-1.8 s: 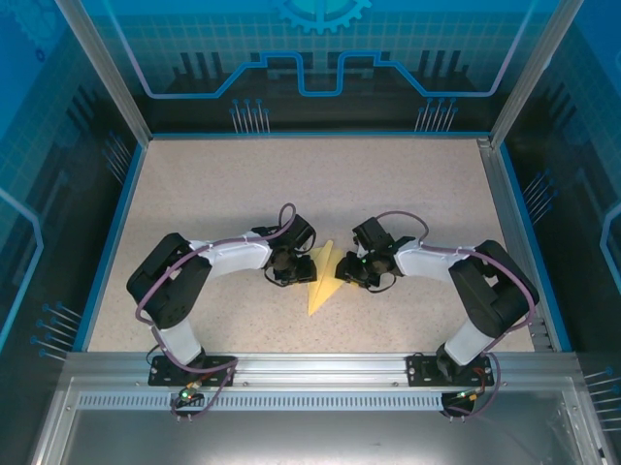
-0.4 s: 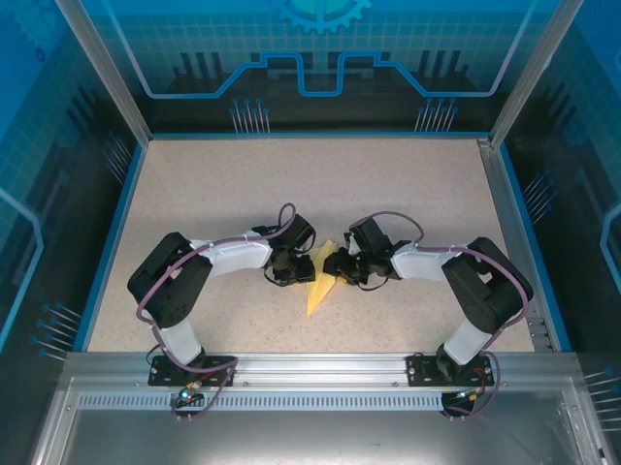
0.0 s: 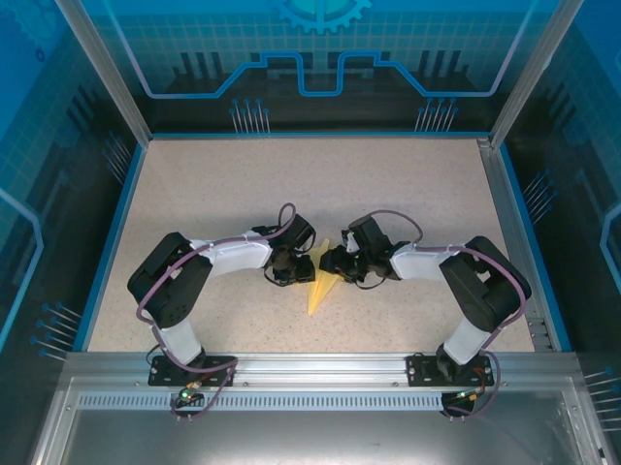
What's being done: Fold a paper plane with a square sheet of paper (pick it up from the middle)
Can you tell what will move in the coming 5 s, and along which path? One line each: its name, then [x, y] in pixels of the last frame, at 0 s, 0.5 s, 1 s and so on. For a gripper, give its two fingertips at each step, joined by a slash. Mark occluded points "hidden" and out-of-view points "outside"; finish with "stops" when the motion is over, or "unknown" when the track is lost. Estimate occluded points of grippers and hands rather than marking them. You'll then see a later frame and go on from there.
yellow folded paper: [321, 270] [320, 270] [324, 264] [353, 254] [333, 274] [318, 279] stops
robot's left gripper: [301, 282]/[310, 281] [300, 282]/[309, 280] [292, 272]/[301, 270] [258, 268]/[270, 264] [233, 278]/[251, 268] [252, 280]/[272, 271] [272, 287]/[291, 278] [275, 284]/[294, 275] [281, 282]/[299, 273] stops
robot's right gripper: [320, 268]/[330, 273] [316, 271]/[325, 276] [323, 265]/[323, 265] [361, 248]/[362, 248] [323, 273]/[331, 270] [301, 268]/[324, 265] [317, 275]/[331, 275] [318, 265]/[322, 266] [330, 267]/[337, 271] [320, 277]/[321, 277] [321, 289]/[322, 289]

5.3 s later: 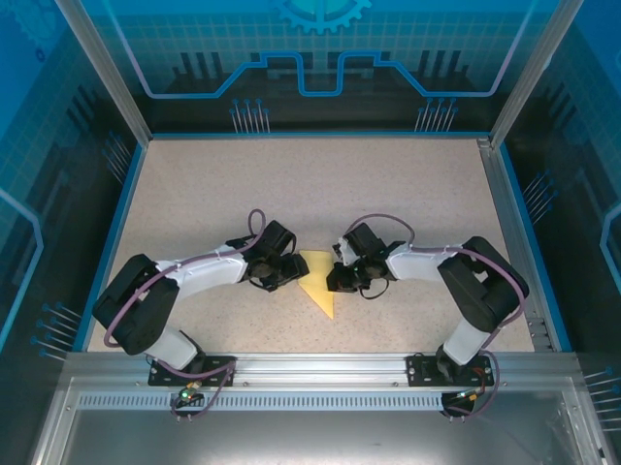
robot's left gripper: [285, 282]/[303, 273] [290, 282]/[307, 274] [300, 282]/[313, 273] [308, 277]/[312, 274] [309, 276]/[310, 275] [311, 273]/[311, 273] [311, 273]/[311, 273] [310, 274]/[311, 274] [307, 273]/[311, 271] [293, 266]/[303, 259] [293, 269]/[311, 258]
robot's right gripper: [328, 288]/[329, 288] [327, 288]/[328, 289] [327, 288]/[328, 288] [326, 287]/[328, 288] [332, 283]/[340, 282] [318, 305]/[327, 296] [319, 299]/[326, 292] [322, 294]/[325, 292] [323, 292]/[323, 292] stops

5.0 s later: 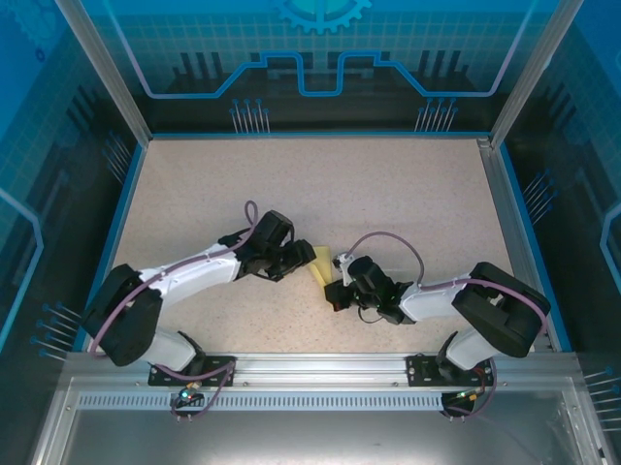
robot's left gripper: [293, 269]/[311, 258] [304, 267]/[319, 258] [308, 267]/[309, 266] [308, 266]/[309, 266] [308, 266]/[308, 266] [303, 269]/[311, 264] [289, 257]/[310, 245] [295, 263]/[308, 255] [315, 263]/[323, 258] [321, 266]/[329, 261] [325, 265]/[334, 259]
robot's right gripper: [325, 289]/[325, 289] [325, 291]/[325, 291] [322, 295]/[326, 292] [319, 301]/[326, 295] [326, 298]/[326, 298] [323, 300]/[323, 300] [322, 297]/[322, 297] [329, 292]/[329, 292] [330, 291]/[330, 291] [329, 290]/[332, 291] [329, 286]/[335, 287]

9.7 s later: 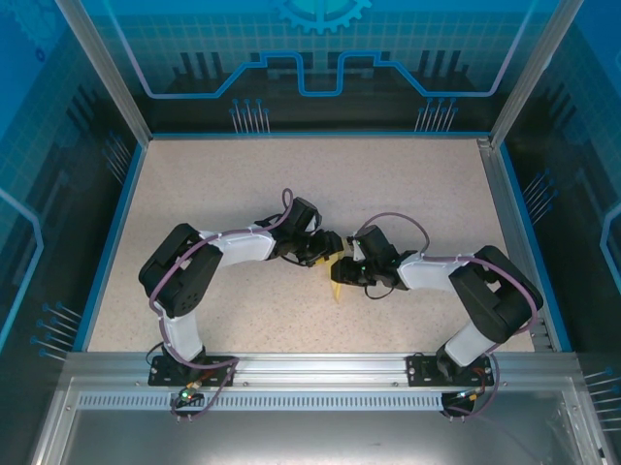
robot's right gripper: [332, 275]/[341, 276] [334, 275]/[341, 276] [334, 275]/[341, 276] [334, 274]/[342, 276] [339, 275]/[342, 275] [330, 279]/[332, 280] [331, 282]/[333, 283] stops

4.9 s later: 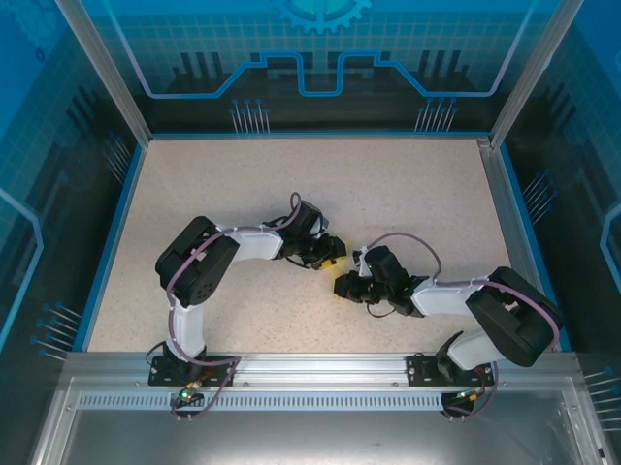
robot's right gripper: [333, 288]/[334, 288] [331, 287]/[333, 288] [330, 291]/[331, 291] [330, 293]/[331, 294] [335, 299]/[336, 300] [340, 301]/[342, 301] [327, 292]/[329, 292] [338, 299]/[340, 299] [339, 288]/[343, 289] [332, 284]/[335, 285] [340, 289]/[340, 289]

